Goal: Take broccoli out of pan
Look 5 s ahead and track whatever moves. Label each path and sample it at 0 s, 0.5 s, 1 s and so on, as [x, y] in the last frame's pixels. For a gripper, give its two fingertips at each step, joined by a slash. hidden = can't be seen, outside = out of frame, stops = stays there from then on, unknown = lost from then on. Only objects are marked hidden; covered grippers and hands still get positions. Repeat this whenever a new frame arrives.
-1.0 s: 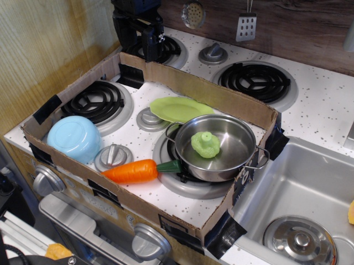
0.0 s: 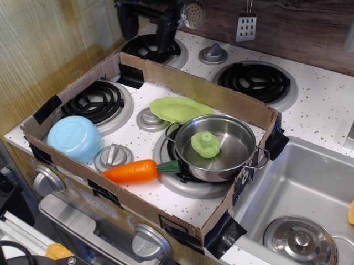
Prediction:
green toy broccoli: [206, 145] [206, 145] [206, 145] [206, 145] [206, 145] [206, 145] [210, 145] [208, 128] [210, 98] [201, 131] [188, 171]
black robot gripper: [129, 39]/[163, 50] [148, 63]/[196, 64] [186, 92]/[239, 92] [189, 134]/[239, 139] [185, 137]/[232, 143] [187, 145]/[232, 149] [190, 154]/[229, 154] [189, 138]/[228, 136] [191, 109]/[231, 105] [181, 143]/[224, 138] [168, 187]/[211, 177]

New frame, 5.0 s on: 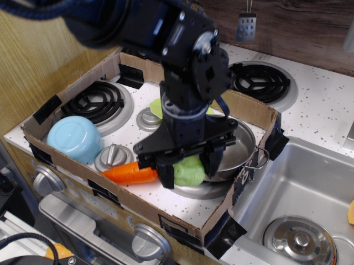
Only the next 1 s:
green toy broccoli: [188, 171] [190, 196] [193, 213]
black robot gripper: [168, 187]/[211, 177] [172, 188]/[219, 176] [178, 165]/[233, 151]

